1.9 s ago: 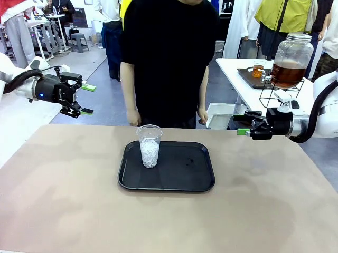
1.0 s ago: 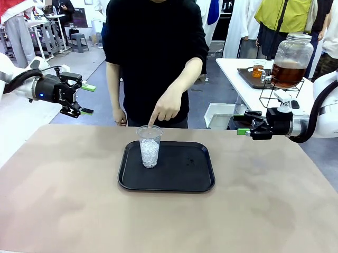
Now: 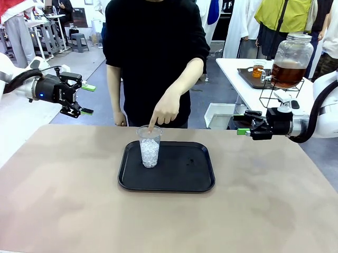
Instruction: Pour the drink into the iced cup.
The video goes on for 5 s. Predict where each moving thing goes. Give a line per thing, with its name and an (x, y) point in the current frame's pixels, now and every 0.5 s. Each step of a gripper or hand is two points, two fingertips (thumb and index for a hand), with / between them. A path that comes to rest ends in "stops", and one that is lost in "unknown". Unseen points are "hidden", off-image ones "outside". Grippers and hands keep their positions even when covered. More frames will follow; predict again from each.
hand on the left: (126, 125)/(121, 126) (129, 125)/(125, 126) (129, 124)/(125, 126) (131, 124)/(127, 126) (132, 123)/(128, 126) stops
robot's left gripper: (95, 91)/(93, 112) (93, 89)/(95, 105) (93, 94)/(97, 100) (93, 94)/(97, 100) (96, 99)/(101, 92) (101, 120)/(105, 108) (101, 120)/(106, 108) (103, 123)/(108, 110) (114, 134)/(116, 120) (123, 144)/(125, 131) (126, 149)/(128, 135)

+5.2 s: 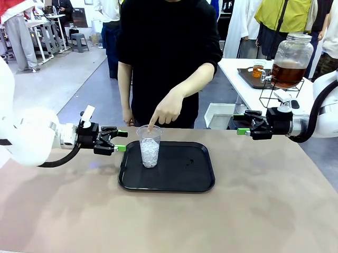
clear plastic cup with ice: (150, 146) (150, 146) (150, 146) (150, 146) (150, 146) (150, 146) (150, 146) (152, 145) (154, 143) (157, 128) (161, 105)
hand on the right: (158, 118)/(148, 131) (158, 118)/(148, 132) (175, 104)/(164, 106) (200, 125)/(204, 128) (197, 126)/(200, 128) stops
robot's left gripper: (126, 149)/(128, 135) (131, 151)/(133, 137) (135, 157)/(138, 143) (140, 156)/(142, 142) (142, 156)/(143, 142) (146, 155)/(147, 141) (151, 155)/(151, 142) (154, 155)/(154, 143) (157, 153)/(157, 144) (160, 143)/(160, 134) (165, 115)/(164, 106)

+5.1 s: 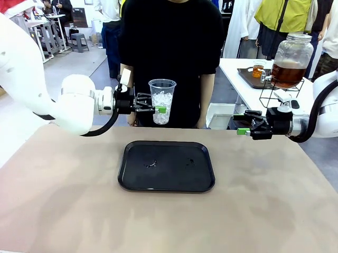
clear plastic cup with ice: (162, 101) (162, 101) (162, 101) (162, 101) (162, 101) (161, 101) (161, 101) (161, 100) (164, 101) (164, 101) (170, 100)
hand on the left: (136, 125)/(133, 126) (137, 125)/(133, 126) (137, 125)/(133, 126) (134, 124)/(131, 126) (130, 124)/(126, 126) (125, 124)/(121, 126) (125, 124)/(121, 126) (126, 124)/(121, 126) (126, 124)/(122, 126) (126, 124)/(122, 126) (131, 124)/(127, 127)
hand on the right: (196, 126)/(199, 129) (199, 127)/(202, 129) (190, 98)/(187, 96) (174, 72)/(169, 68) (161, 79)/(168, 79) (148, 86)/(166, 91) (148, 87)/(166, 91) (147, 86)/(166, 90) (150, 87)/(169, 90) (151, 87)/(169, 91) (158, 87)/(175, 91)
robot's left gripper: (166, 111)/(165, 103) (166, 110)/(165, 102) (166, 110)/(165, 102) (166, 110)/(165, 102) (166, 110)/(165, 102) (166, 110)/(165, 102) (166, 110)/(165, 102) (165, 110)/(164, 101) (153, 114)/(153, 102) (120, 126)/(123, 112) (102, 131)/(106, 118)

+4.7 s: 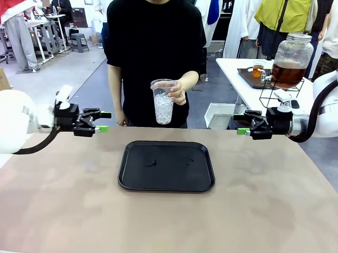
clear plastic cup with ice: (164, 101) (174, 100) (184, 99) (197, 97) (216, 93) (235, 90) (247, 89) (253, 89) (255, 89) stops
hand on the left: (126, 124)/(122, 126) (134, 124)/(130, 127) (142, 125)/(139, 128) (157, 121)/(154, 125) (198, 102)/(196, 106) (240, 82)/(238, 87) (259, 71)/(258, 73) (262, 67)/(264, 64) (265, 65)/(266, 62) (267, 64)/(269, 59) (269, 66)/(271, 61)
hand on the right: (151, 87)/(168, 91) (162, 87)/(180, 91) (173, 87)/(191, 90) (187, 86)/(204, 89) (209, 82)/(223, 87) (231, 78)/(243, 84) (245, 77)/(252, 84) (251, 77)/(255, 85) (252, 77)/(256, 85) (254, 76)/(257, 84) (255, 76)/(258, 83)

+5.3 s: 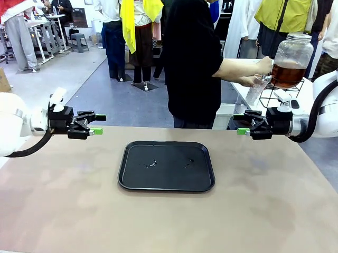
clear plastic cup with ice: (257, 89) (257, 89) (257, 89) (257, 89) (257, 89) (257, 89) (257, 89) (257, 89) (257, 89) (256, 89) (250, 92)
hand on the right: (255, 76)/(259, 82) (255, 77)/(260, 82) (255, 77)/(260, 82) (255, 77)/(260, 82) (255, 77)/(260, 82) (255, 77)/(260, 82) (255, 77)/(260, 82) (255, 77)/(260, 82) (255, 77)/(260, 82) (254, 78)/(258, 83) (247, 82)/(252, 87)

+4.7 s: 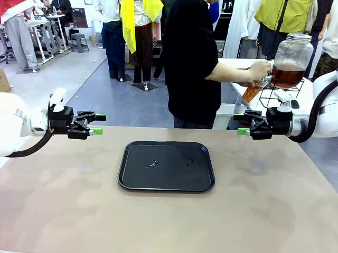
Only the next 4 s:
clear plastic cup with ice: (255, 89) (247, 94) (238, 87) (246, 66) (266, 68) (267, 74) stops
hand on the left: (269, 69)/(271, 65) (273, 66)/(274, 69) (257, 81)/(259, 85) (228, 106)/(227, 112) (209, 124)/(206, 128) (185, 128)/(181, 133) (184, 128)/(180, 132) stops
hand on the right: (252, 78)/(257, 83) (243, 84)/(248, 90) (234, 79)/(236, 85) (246, 64)/(249, 60) (266, 66)/(267, 61) (268, 72)/(270, 67) outside outside outside

